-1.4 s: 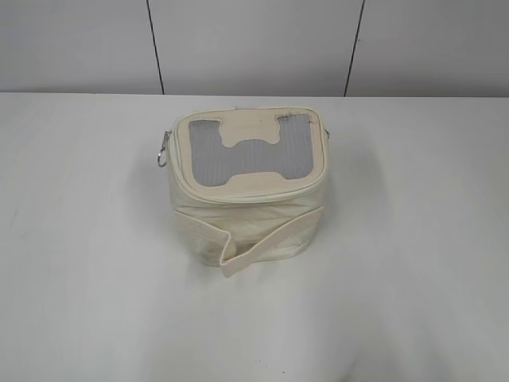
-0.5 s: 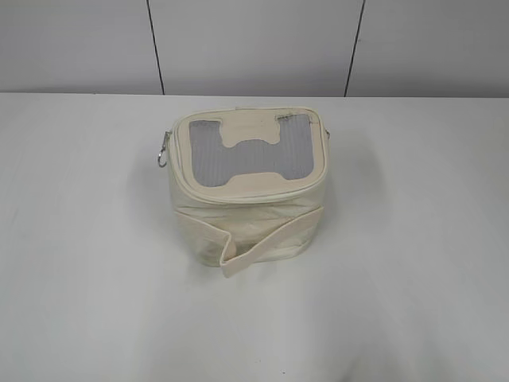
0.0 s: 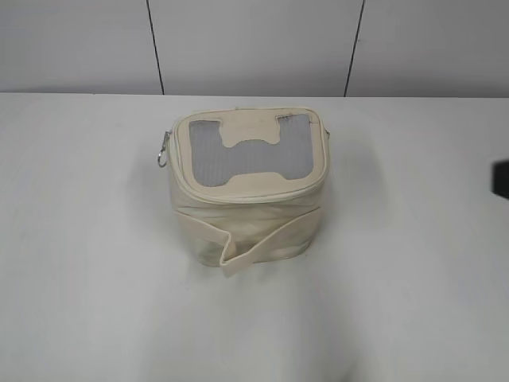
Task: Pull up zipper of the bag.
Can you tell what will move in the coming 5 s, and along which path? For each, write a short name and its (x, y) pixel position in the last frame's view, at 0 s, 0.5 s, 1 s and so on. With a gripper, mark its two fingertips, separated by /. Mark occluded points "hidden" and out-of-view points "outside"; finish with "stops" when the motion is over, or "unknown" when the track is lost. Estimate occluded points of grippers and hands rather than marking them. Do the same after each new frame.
metal ring zipper pull: (163, 150) (163, 150) (163, 150) (163, 149) (161, 148) (161, 148) (161, 148) (163, 145) (166, 140) (169, 173) (171, 206)
robot's left gripper: outside outside outside outside outside (105, 156)/(119, 165) (136, 166)/(152, 183) (152, 156)/(168, 172) (171, 154)/(172, 155) (140, 160)/(141, 161) (170, 225)/(171, 226)
robot's right gripper: (505, 169)/outside (271, 62)/(283, 57) (184, 95)/(195, 89) (182, 125)/(193, 118) (186, 126)/(188, 125) stops

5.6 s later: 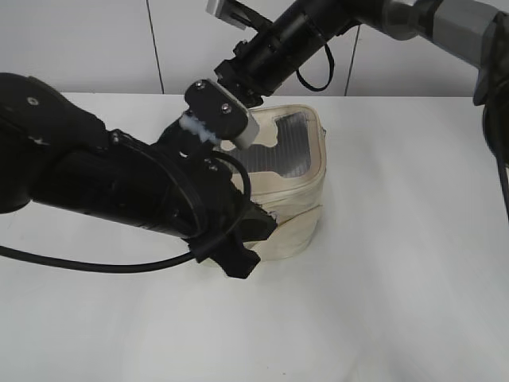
metal ring zipper pull: (269, 215) (251, 217) (253, 219) (255, 220) (257, 220) (257, 218) (258, 217) (261, 219) (266, 221) (252, 223) (248, 223)
metal ring zipper pull: (324, 137) (325, 138) (325, 138) (325, 138) (326, 139) (326, 142) (327, 145) (337, 171) (321, 212) (270, 225) (262, 225)
robot's left gripper: (280, 233)/(281, 234) (243, 244)/(262, 269) (221, 74)/(237, 81) (283, 97)/(296, 106) (281, 126)/(283, 128) (281, 126)/(283, 127) (284, 127)/(286, 128) (286, 126)/(288, 127) (292, 126)/(294, 126) (293, 127)/(295, 127) (281, 79)/(291, 79)
robot's right gripper: (185, 127)/(187, 126) (223, 90)/(240, 92) (334, 94)/(349, 100) (333, 156)/(352, 157) (328, 173)/(345, 170) (301, 183)/(320, 172) (291, 172)/(301, 166) (323, 198)/(323, 198) (329, 253)/(329, 253) (227, 270)/(228, 269) (306, 286)/(341, 273)

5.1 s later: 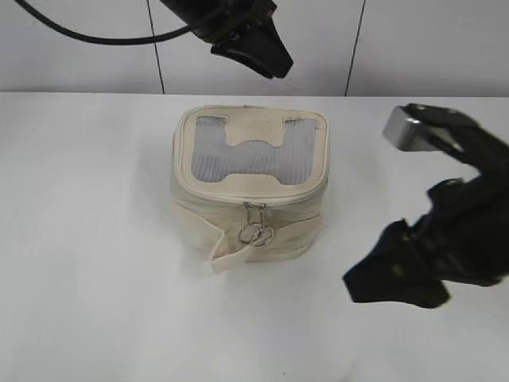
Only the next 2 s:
robot's left gripper: (274, 75)/(284, 74) outside/(4, 102) outside stops
robot's right gripper: (337, 288)/(372, 271) outside outside stops

